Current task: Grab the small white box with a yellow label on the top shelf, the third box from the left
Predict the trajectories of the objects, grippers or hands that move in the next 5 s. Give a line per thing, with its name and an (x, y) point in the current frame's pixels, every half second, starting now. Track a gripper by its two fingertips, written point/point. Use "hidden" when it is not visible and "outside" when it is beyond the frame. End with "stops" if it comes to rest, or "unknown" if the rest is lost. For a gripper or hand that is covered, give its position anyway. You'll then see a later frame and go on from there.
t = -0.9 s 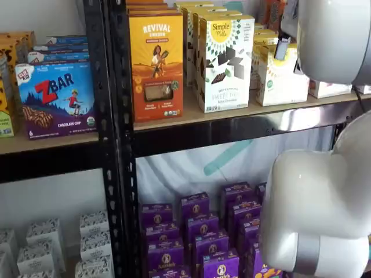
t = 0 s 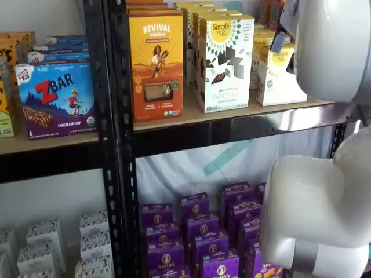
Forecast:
robot gripper: (274, 51)/(289, 72) (274, 50)/(289, 69) (274, 48)/(289, 66) (275, 48)/(290, 65) (277, 49)/(292, 66) (278, 49)/(293, 68) (278, 50)/(294, 69) (279, 51)/(292, 70) (279, 51)/(290, 71) (281, 53)/(288, 71) (282, 53)/(287, 71)

